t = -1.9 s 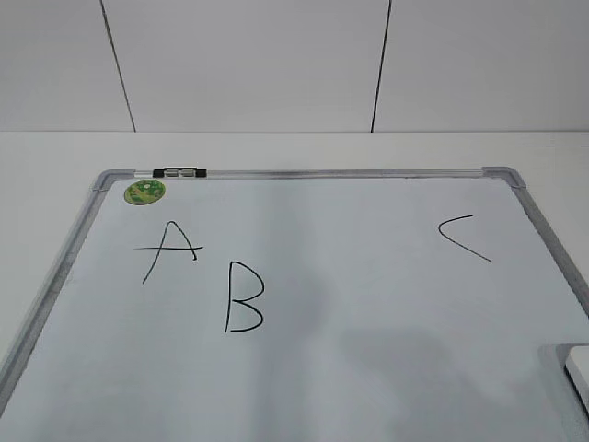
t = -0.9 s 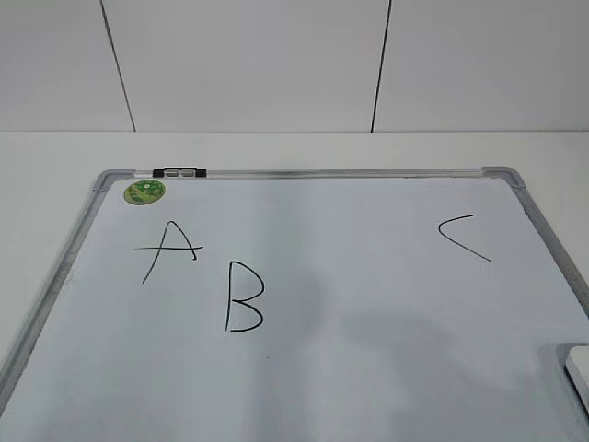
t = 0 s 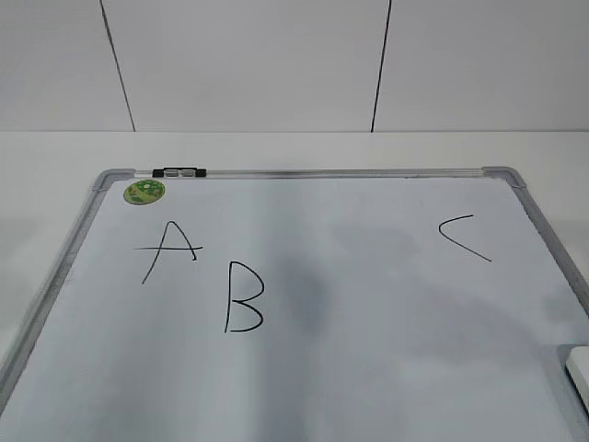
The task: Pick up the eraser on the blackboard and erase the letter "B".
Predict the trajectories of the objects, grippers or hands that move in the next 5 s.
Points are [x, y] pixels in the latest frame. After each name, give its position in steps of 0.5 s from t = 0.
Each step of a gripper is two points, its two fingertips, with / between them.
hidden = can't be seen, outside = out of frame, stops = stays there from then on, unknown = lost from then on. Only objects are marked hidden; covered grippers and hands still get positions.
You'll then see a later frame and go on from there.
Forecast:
robot's left gripper: outside outside [48, 246]/[71, 246] [72, 248]/[91, 248] [77, 258]/[91, 259] [83, 258]/[86, 258] stops

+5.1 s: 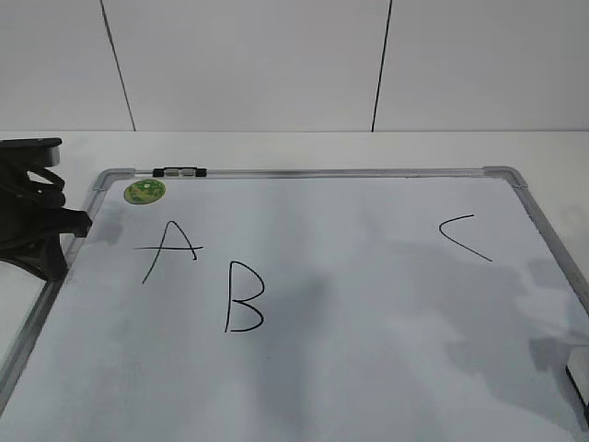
white eraser: [581, 378] [581, 366] [526, 342] [470, 318] [407, 294] [327, 272] [281, 275] [248, 297] [280, 275] [304, 267] [254, 325]
robot's right gripper: outside outside outside [558, 331]/outside [366, 294]/[412, 281] [301, 268]/[342, 255] [230, 294]/[272, 270] [200, 317]/[244, 288] [254, 284]/[296, 268] [291, 269]/[331, 254] [214, 344]/[258, 310]

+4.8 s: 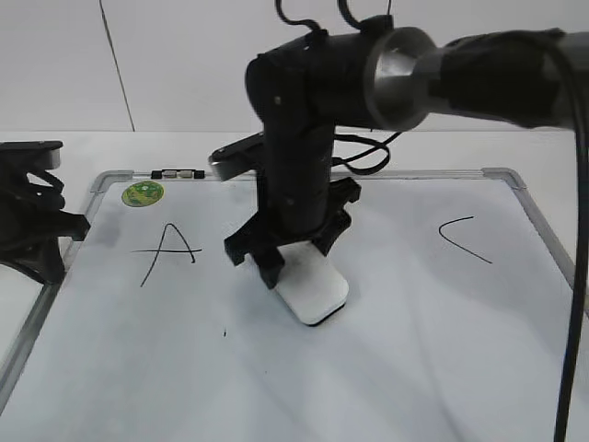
white eraser: [299, 275] [205, 380] [222, 364] [299, 294] [336, 243] [368, 223] [464, 244] [515, 255] [546, 258] [550, 267] [547, 274]
robot's right gripper: [273, 287]/[312, 263] [162, 406]/[212, 360] [173, 391]/[223, 351] [296, 275]/[338, 262] [309, 250]/[350, 238] [322, 209]/[367, 199] [426, 227]/[474, 224] [520, 249]/[571, 251] [529, 246]/[579, 247] [519, 260]/[566, 260] [521, 265]/[568, 265]

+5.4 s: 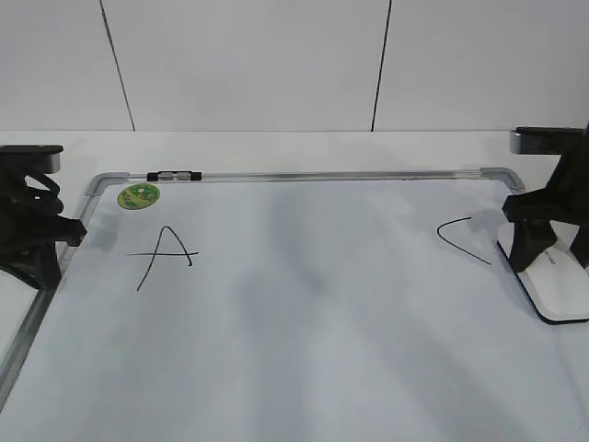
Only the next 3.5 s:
robot's left gripper: [71, 269]/[78, 269] [68, 270]/[76, 270] [64, 270]/[77, 271] [48, 245]/[74, 247] outside/[14, 207] outside outside outside
robot's right gripper: [522, 266]/[569, 265] [525, 269]/[581, 268] [520, 202]/[574, 204] [537, 160]/outside outside outside outside outside

